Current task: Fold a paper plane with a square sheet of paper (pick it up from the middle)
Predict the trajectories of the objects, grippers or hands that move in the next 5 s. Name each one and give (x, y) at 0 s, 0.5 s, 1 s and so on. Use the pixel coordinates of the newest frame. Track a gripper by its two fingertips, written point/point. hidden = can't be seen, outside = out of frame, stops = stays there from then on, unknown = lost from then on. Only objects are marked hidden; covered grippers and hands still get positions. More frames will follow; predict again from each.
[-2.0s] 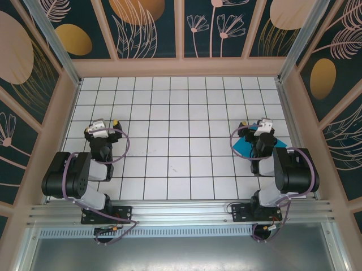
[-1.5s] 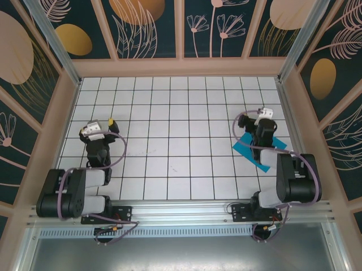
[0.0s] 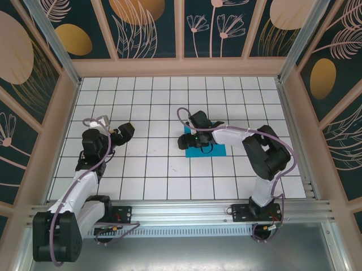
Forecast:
blue square sheet of paper: (204, 140) (201, 141) (200, 142) (197, 143) (197, 143) (196, 143) (196, 143) (188, 142) (190, 142) (191, 142) (196, 144)
robot's left gripper: (118, 130)/(131, 124) (135, 139)/(147, 134) (145, 139)/(158, 135) (138, 136)/(152, 131) (135, 136)/(149, 131) (135, 134)/(149, 130) (135, 133)/(150, 129) (136, 134)/(150, 129) (146, 135)/(158, 131) (155, 134)/(166, 131) (161, 131)/(169, 130)
robot's right gripper: (182, 145)/(195, 143) (183, 139)/(196, 138) (193, 144)/(206, 144) (189, 147)/(202, 145) (188, 142)/(205, 141) (188, 143)/(204, 142) (189, 142)/(202, 141) (184, 140)/(193, 140) (189, 139)/(196, 142) (193, 139)/(203, 143) (200, 141)/(211, 144)

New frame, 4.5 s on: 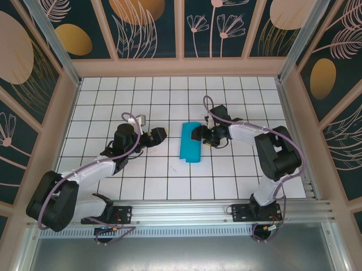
robot's left gripper: (155, 134)/(166, 131) (161, 131)/(169, 130) (165, 133)/(172, 132) (166, 135)/(173, 133) (166, 136)/(174, 134) (166, 136)/(174, 134) (167, 136)/(175, 134) (168, 137)/(175, 135) stops
robot's right gripper: (193, 138)/(203, 142) (200, 141)/(211, 144) (202, 142)/(213, 145) (200, 141)/(211, 145) (197, 139)/(208, 143) stops

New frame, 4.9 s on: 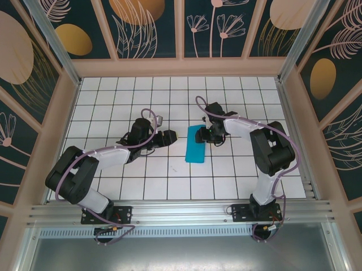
robot's left gripper: (170, 138)/(177, 136) (171, 138)/(178, 136) (171, 138)/(178, 136) (172, 138)/(179, 136) (173, 138)/(180, 137) (174, 138)/(180, 137) (174, 139)/(181, 137) (174, 138)/(181, 137) (175, 139)/(182, 138) (176, 139)/(182, 137) (179, 139)/(184, 138)

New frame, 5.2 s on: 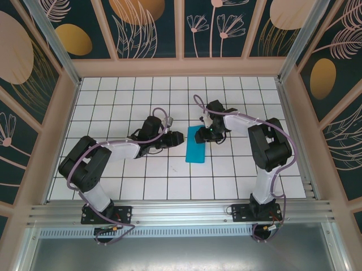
robot's left gripper: (180, 140)/(185, 139) (185, 138)/(188, 137) (192, 138)/(194, 137) (190, 142)/(192, 141) stops
robot's right gripper: (198, 142)/(207, 141) (198, 142)/(207, 141) (198, 142)/(207, 141) (198, 142)/(207, 141) (198, 142)/(207, 141) (196, 137)/(209, 137) (197, 140)/(199, 140) (201, 146)/(202, 147) (200, 144)/(201, 145) (201, 154)/(202, 155) (198, 158)/(200, 159)

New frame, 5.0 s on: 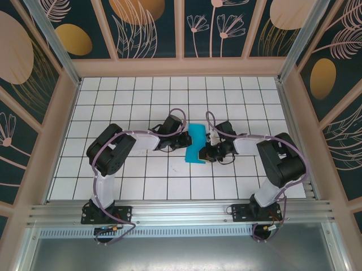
robot's right gripper: (198, 158)/(200, 159) (199, 159)/(200, 159) (200, 160)/(201, 160) (201, 140)/(202, 140) (202, 141)/(204, 141) (202, 135)/(204, 136) (202, 130)/(204, 130) (204, 127)/(205, 128) (204, 123)/(205, 124) (205, 127)/(206, 128) (205, 129)/(206, 130)

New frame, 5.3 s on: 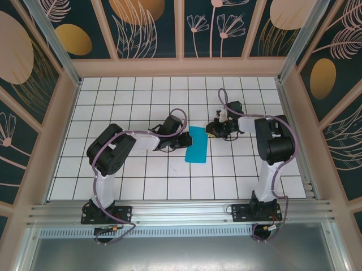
robot's left gripper: (190, 143)/(191, 143) (190, 143)/(191, 143) (190, 143)/(191, 143) (190, 143)/(191, 143) (190, 143)/(191, 143) (190, 143)/(191, 143) (190, 143)/(191, 143) (190, 143)/(191, 143) (190, 143)/(191, 143) (188, 144)/(192, 143) (177, 146)/(184, 143)
robot's right gripper: (205, 132)/(207, 133) (204, 128)/(206, 129) (205, 129)/(207, 130) (201, 141)/(203, 142) (200, 151)/(202, 152) (199, 155)/(202, 156) (202, 151)/(204, 152) (204, 131)/(206, 133) (204, 126)/(206, 127) (204, 127)/(207, 129) (204, 140)/(209, 142)

